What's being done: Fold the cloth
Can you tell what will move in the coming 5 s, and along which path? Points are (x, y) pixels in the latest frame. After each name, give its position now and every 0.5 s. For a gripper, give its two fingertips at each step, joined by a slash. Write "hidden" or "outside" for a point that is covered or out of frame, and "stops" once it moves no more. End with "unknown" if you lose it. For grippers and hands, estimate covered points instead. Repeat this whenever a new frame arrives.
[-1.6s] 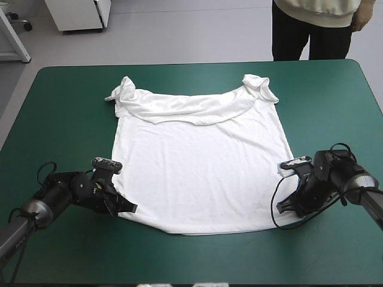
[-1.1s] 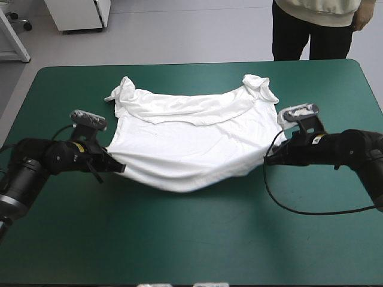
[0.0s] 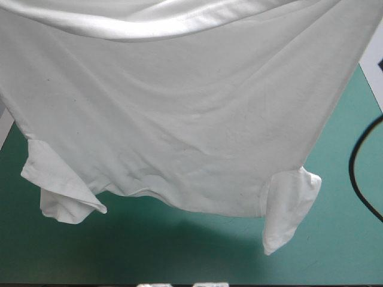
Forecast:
white T-shirt: (186, 105) (186, 100) (187, 96) (187, 93) (188, 90) (189, 106) (190, 130) (190, 145) (191, 150) stops
left gripper: outside outside outside outside (122, 96)/(124, 94) (120, 132)/(123, 130) (103, 180)/(105, 179) (99, 208)/(101, 207) (103, 218)/(106, 216) (106, 221)/(108, 220) (105, 224)/(110, 220)
right gripper: outside outside outside outside (270, 71)/(272, 72) (276, 122)/(279, 124) (291, 175)/(293, 176) (298, 201)/(301, 202) (301, 212)/(304, 213) (304, 216)/(306, 218) (303, 221)/(306, 224)

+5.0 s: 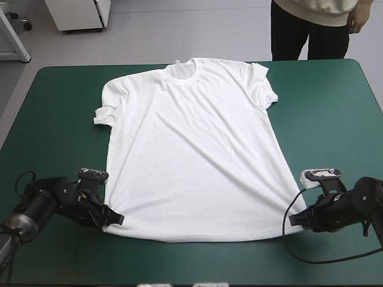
left gripper: (105, 224)/(109, 221) (106, 194)/(111, 188) (107, 163)/(113, 156) (109, 140)/(115, 131) (111, 140)/(118, 132) (113, 141)/(120, 132) (114, 141)/(121, 134) (116, 140)/(120, 135) (117, 139)/(120, 137) (114, 134)/(117, 132) (108, 124)/(110, 122)
right gripper: (303, 221)/(306, 224) (300, 193)/(305, 200) (297, 164)/(303, 175) (295, 141)/(302, 156) (295, 136)/(302, 151) (296, 132)/(302, 147) (290, 128)/(295, 141) (276, 126)/(281, 133) (263, 123)/(266, 126) (262, 115)/(264, 117) (264, 103)/(266, 105)

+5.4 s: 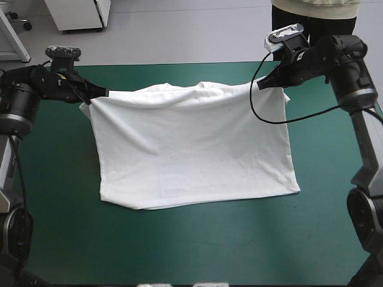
white T-shirt: (193, 142) (186, 104) (198, 127) (196, 126) (194, 121) (192, 116) (191, 115) (193, 137) (196, 159) (197, 169) (197, 169)
left gripper: (91, 97)/(93, 96) (53, 53)/(57, 52) (38, 61)/(42, 59) (53, 57)/(57, 56) (72, 78)/(75, 77) (89, 106)/(92, 105) (104, 135)/(106, 134) (103, 166)/(105, 164) (101, 196)/(104, 195) (100, 199)/(104, 196) (100, 177)/(105, 172)
right gripper: (274, 81)/(276, 83) (302, 55)/(305, 57) (336, 60)/(338, 63) (313, 57)/(315, 60) (298, 74)/(300, 77) (289, 97)/(291, 99) (282, 122)/(284, 124) (286, 157)/(288, 159) (289, 192)/(292, 194) (292, 197)/(295, 201) (294, 177)/(298, 186)

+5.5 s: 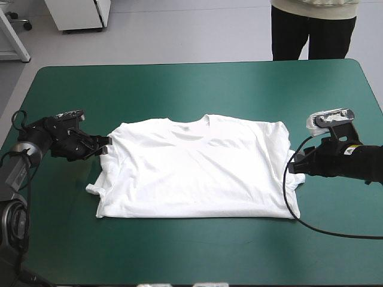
left gripper: (99, 154)/(107, 146) (104, 151)/(108, 146) (114, 150)/(116, 148) (129, 153)/(131, 151) (143, 156)/(145, 154) (121, 145)/(128, 137) (96, 137)/(107, 126) (90, 137)/(102, 126) (90, 136)/(102, 125) (90, 137)/(101, 126) (85, 145)/(97, 134)
right gripper: (296, 155)/(302, 169) (296, 156)/(302, 170) (295, 157)/(301, 171) (295, 158)/(301, 172) (295, 159)/(301, 173) (300, 159)/(307, 173) (298, 163)/(304, 175) (297, 172)/(300, 177) (284, 175)/(286, 177) (263, 179)/(266, 181) (265, 174)/(271, 181)

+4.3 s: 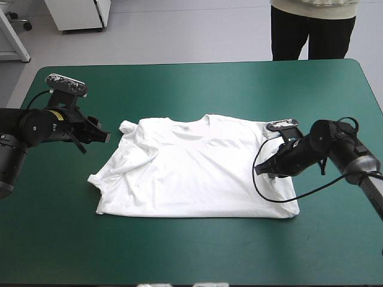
white T-shirt: (198, 170) (197, 170) (197, 170) (197, 170) (197, 170) (197, 170) (197, 170) (197, 170) (197, 170) (202, 179) (202, 179)
left gripper: (90, 135)/(102, 124) (88, 140)/(100, 130) (83, 163)/(95, 152) (88, 207)/(99, 197) (99, 212)/(108, 201) (105, 214)/(111, 204) (109, 210)/(111, 209) (109, 210)/(111, 209) (109, 210)/(111, 209) (102, 213)/(105, 211) (98, 203)/(101, 201)
right gripper: (269, 174)/(272, 176) (260, 181)/(264, 184) (275, 169)/(283, 181) (292, 178)/(299, 192) (296, 195)/(302, 209) (295, 193)/(302, 207) (300, 193)/(307, 207) (285, 201)/(290, 214) (280, 209)/(283, 212) (289, 225)/(292, 227) (293, 215)/(295, 218)

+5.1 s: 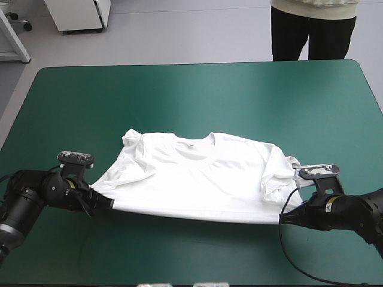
white T-shirt: (202, 179) (199, 163) (199, 158) (199, 156) (199, 155) (199, 154) (199, 154) (199, 154) (199, 153) stops
left gripper: (98, 201)/(100, 199) (110, 156)/(112, 155) (121, 137)/(124, 136) (136, 136)/(139, 135) (151, 135)/(154, 134) (166, 136)/(168, 135) (179, 142)/(181, 141) (191, 148)/(194, 147) (191, 146)/(193, 145) (191, 144)/(193, 143) (186, 137)/(189, 136)
right gripper: (293, 213)/(296, 216) (287, 176)/(290, 178) (287, 149)/(290, 151) (303, 140)/(307, 146) (319, 130)/(324, 141) (326, 126)/(332, 140) (310, 137)/(316, 150) (295, 146)/(300, 158) (286, 142)/(289, 150) (277, 138)/(279, 143) (271, 130)/(272, 134)

